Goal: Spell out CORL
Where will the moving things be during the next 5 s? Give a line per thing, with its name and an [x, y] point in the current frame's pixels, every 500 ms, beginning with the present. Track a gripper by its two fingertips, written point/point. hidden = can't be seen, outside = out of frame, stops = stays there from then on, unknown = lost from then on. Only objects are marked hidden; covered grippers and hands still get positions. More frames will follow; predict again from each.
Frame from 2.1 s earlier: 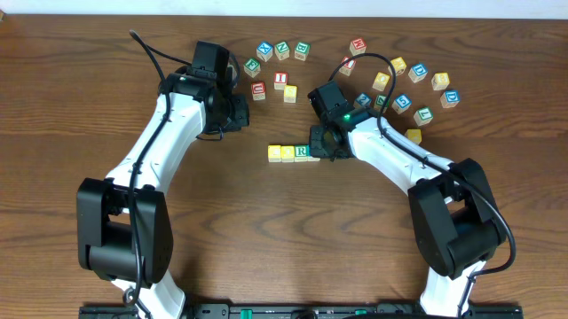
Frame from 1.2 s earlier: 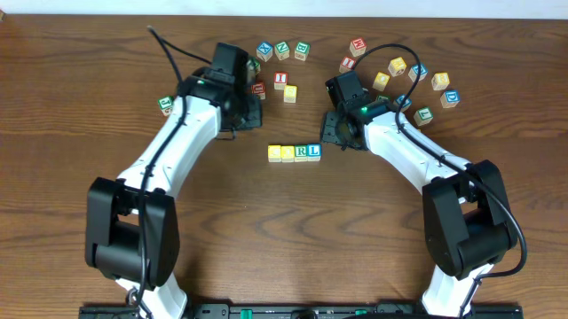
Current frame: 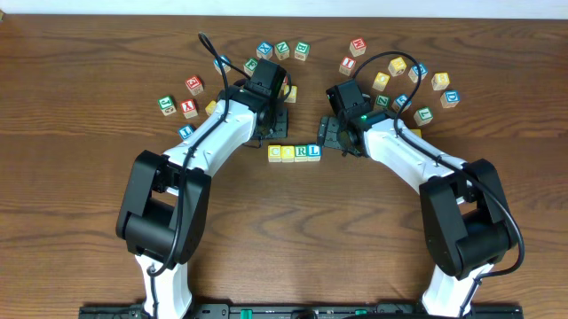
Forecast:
robot's left gripper: [272, 129]/[273, 129] [271, 132]/[273, 132] [279, 137]/[280, 137] [276, 140]/[277, 140] stops

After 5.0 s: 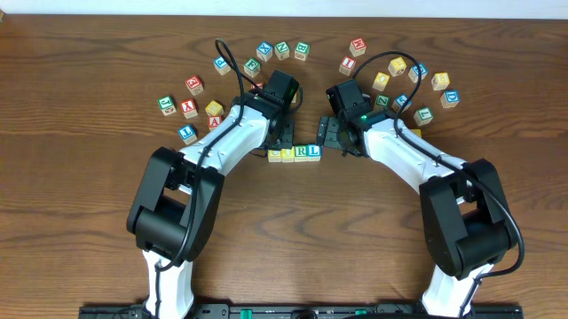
robot's left gripper: [274, 140]/[275, 140] [274, 140]/[275, 140] [274, 141]/[276, 141] [274, 142]/[276, 142] [256, 136]/[257, 136] [258, 153]/[259, 153] [260, 160]/[261, 160] [263, 162]/[265, 162] [265, 158]/[266, 158] stops

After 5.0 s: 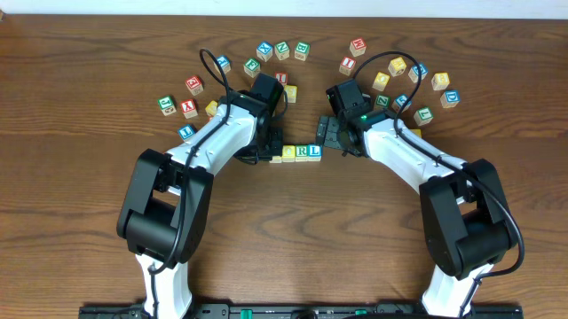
robot's left gripper: [266, 155]/[267, 155] [266, 155]/[267, 155] [224, 115]/[229, 114] [163, 94]/[212, 84] [164, 94]/[212, 83] [164, 94]/[212, 83] [164, 94]/[212, 83] [164, 94]/[212, 83] [164, 94]/[212, 83] [164, 94]/[212, 83] [146, 91]/[195, 80]
robot's right gripper: [324, 135]/[360, 142] [329, 136]/[355, 141] [330, 127]/[365, 131] [362, 126]/[412, 127] [384, 156]/[438, 155] [387, 111]/[442, 109] [426, 145]/[480, 143] [412, 177]/[458, 176] [410, 180]/[455, 180] stops

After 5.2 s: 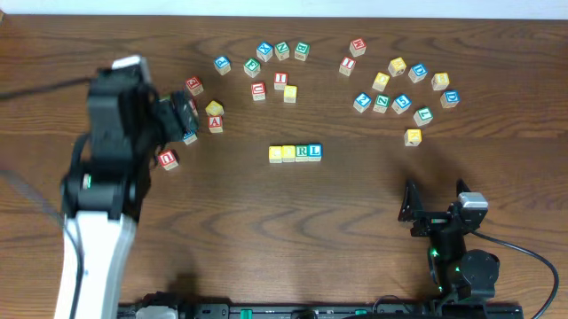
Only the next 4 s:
robot's left gripper: [133, 108]/[183, 96] [132, 170]/[179, 160] [137, 191]/[181, 182] [131, 188]/[177, 178] [126, 189]/[172, 177] stops

